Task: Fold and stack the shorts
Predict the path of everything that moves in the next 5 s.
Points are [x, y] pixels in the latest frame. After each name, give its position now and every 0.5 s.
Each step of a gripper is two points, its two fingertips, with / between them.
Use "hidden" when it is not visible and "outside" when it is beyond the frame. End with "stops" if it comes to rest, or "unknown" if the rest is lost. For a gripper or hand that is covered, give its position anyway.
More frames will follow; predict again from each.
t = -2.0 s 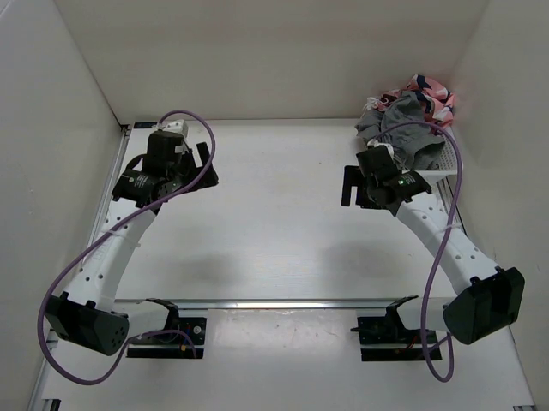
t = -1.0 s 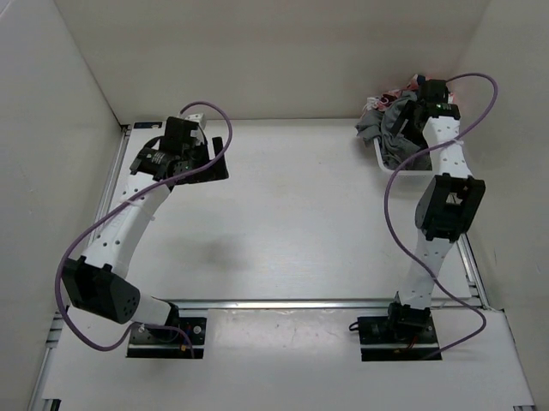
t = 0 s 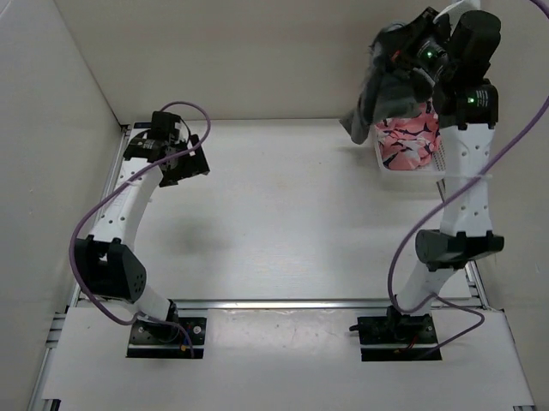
grey shorts: [386, 86] [298, 202] [298, 225] [298, 224] [292, 214] [278, 212] [266, 216] [266, 216] [282, 218] [292, 219] [293, 218]
robot's left gripper: [179, 181]/[205, 172] [170, 174]/[196, 161] [243, 194]/[267, 190] [257, 193]/[257, 193] [248, 168]/[248, 168] [198, 114]/[198, 114] [198, 217]/[203, 214] [190, 249]/[207, 234] [194, 215]/[194, 215] [209, 238]/[232, 228] [228, 258]/[237, 255]
robot's right gripper: [382, 36]/[382, 36] [332, 200]/[354, 206] [342, 217]/[365, 224] [312, 245]/[331, 247] [329, 205]/[330, 205] [344, 144]/[355, 145] [351, 224]/[362, 226] [324, 241]/[341, 252] [342, 208]/[342, 208] [340, 213]/[340, 213] [343, 219]/[343, 219]

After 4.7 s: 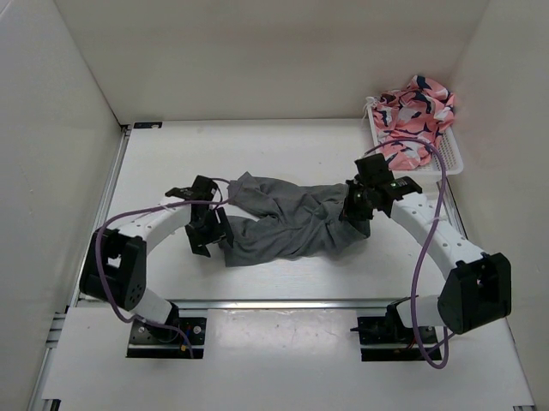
grey shorts: [292, 219] [294, 218] [290, 208] [287, 206] [286, 207] [285, 207] [284, 206] [284, 206] [285, 206] [287, 193] [283, 182]
robot's left gripper: [211, 254]/[232, 246] [236, 258]/[236, 258] [220, 175]/[225, 171] [206, 206]/[223, 197] [215, 215]/[224, 211] [220, 210]/[220, 210] [217, 212]/[217, 212] [207, 212]/[217, 208] [216, 219]/[216, 219] [213, 195]/[213, 195] [172, 144]/[172, 144]
robot's right gripper: [341, 217]/[341, 217] [345, 221]/[345, 221] [351, 190]/[351, 190] [353, 194]/[369, 199] [355, 223]/[369, 229] [343, 217]/[360, 228] [349, 217]/[352, 219] [343, 200]/[362, 209] [337, 203]/[356, 210] [341, 186]/[341, 186] [355, 142]/[355, 142]

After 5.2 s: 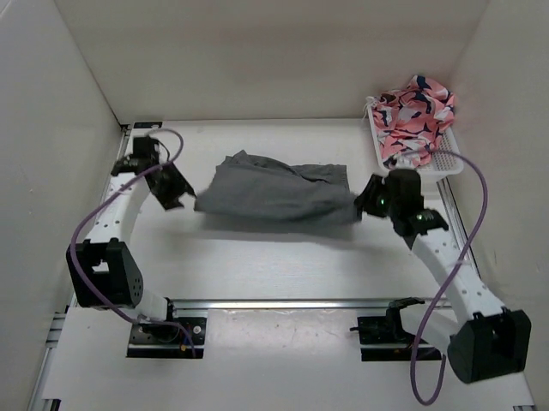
grey shorts: [276, 190] [281, 207] [281, 207] [283, 203] [280, 183] [271, 202] [268, 224] [271, 214] [271, 205] [280, 208] [283, 209]
robot's left gripper: [183, 204]/[194, 194] [189, 247]/[208, 227] [205, 237]/[215, 229] [209, 220]/[209, 220] [171, 132]/[171, 132] [88, 126]/[88, 126] [176, 138]/[176, 138] [188, 138]/[188, 138] [176, 146]/[176, 146] [179, 132]/[200, 118] [192, 220]/[210, 211]
robot's right gripper: [356, 199]/[365, 201] [348, 238]/[364, 256] [340, 245]/[349, 259] [349, 238]/[349, 238] [369, 158]/[369, 158] [408, 159]/[408, 159] [355, 188]/[355, 188] [343, 183]/[343, 183] [358, 183]/[358, 183] [341, 162]/[362, 168] [344, 208]/[364, 216]

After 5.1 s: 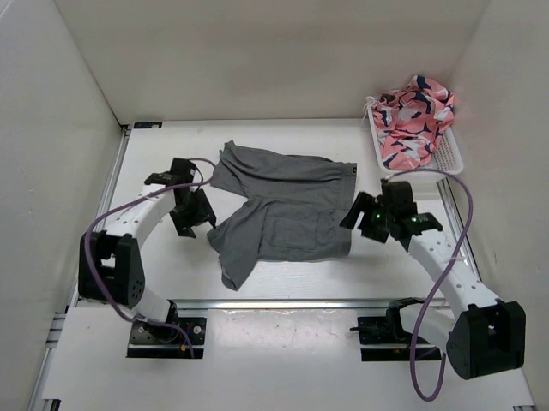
grey shorts: [283, 209] [283, 209] [276, 207] [271, 206] stops
robot's left gripper: [196, 235]/[214, 226] [213, 239]/[215, 239] [195, 215]/[195, 215] [180, 205]/[195, 196] [177, 202]/[185, 197] [198, 188]/[210, 181] [209, 187]/[209, 187] [206, 193]/[206, 193] [204, 197]/[204, 197] [204, 197]/[204, 197] [201, 201]/[201, 201]
robot's right gripper: [341, 223]/[361, 232] [332, 249]/[346, 263] [339, 247]/[339, 247] [343, 241]/[343, 241] [345, 227]/[354, 232] [331, 162]/[342, 166] [320, 148]/[335, 153] [326, 158]/[326, 158] [306, 157]/[327, 158] [308, 160]/[309, 160] [310, 150]/[310, 150]

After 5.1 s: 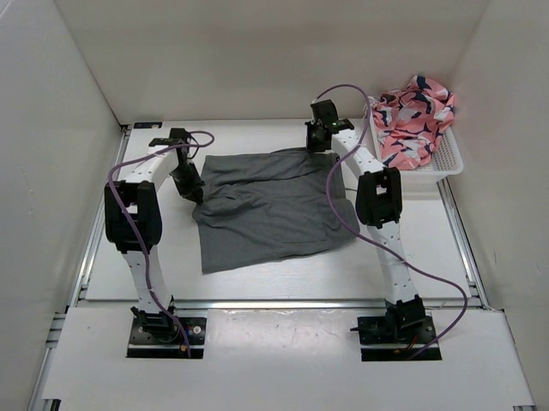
grey shorts: [271, 208] [271, 209] [271, 209] [271, 209] [272, 209] [274, 210] [275, 212] [280, 215] [278, 199] [276, 190] [275, 189]
robot's left gripper: [201, 202]/[201, 202] [184, 214]/[206, 203] [193, 250]/[216, 235] [206, 275]/[225, 263] [217, 267]/[217, 267] [203, 272]/[224, 256] [216, 273]/[216, 273] [207, 265]/[207, 265] [206, 181]/[206, 181] [209, 151]/[212, 148] [196, 163]/[206, 154]
robot's right gripper: [310, 151]/[310, 151] [299, 147]/[322, 148] [332, 154]/[356, 162] [340, 232]/[357, 246] [344, 238]/[345, 239] [347, 239]/[347, 239] [347, 240]/[347, 240] [356, 247]/[356, 247] [360, 211]/[360, 211] [339, 167]/[354, 175] [346, 156]/[352, 159]

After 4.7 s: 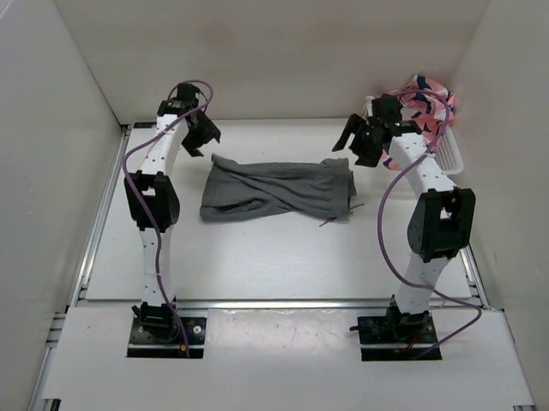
grey shorts: [276, 189] [275, 189] [274, 189] [272, 188] [264, 195] [261, 206] [257, 211] [265, 210] [279, 210] stops
robot's left gripper: [203, 155]/[217, 142] [193, 173]/[208, 162] [208, 209]/[213, 206] [205, 202]/[205, 202] [186, 224]/[187, 223] [172, 214]/[191, 203] [176, 215]/[191, 206] [177, 221]/[191, 212] [203, 229]/[209, 225] [203, 226]/[211, 222] [204, 221]/[211, 218]
robot's right gripper: [334, 150]/[355, 162] [339, 176]/[360, 187] [340, 197]/[355, 205] [338, 193]/[338, 193] [345, 203]/[345, 203] [331, 198]/[351, 209] [319, 211]/[324, 213] [339, 210]/[339, 210] [344, 200]/[348, 200] [353, 205]/[376, 220] [347, 216]/[358, 236]

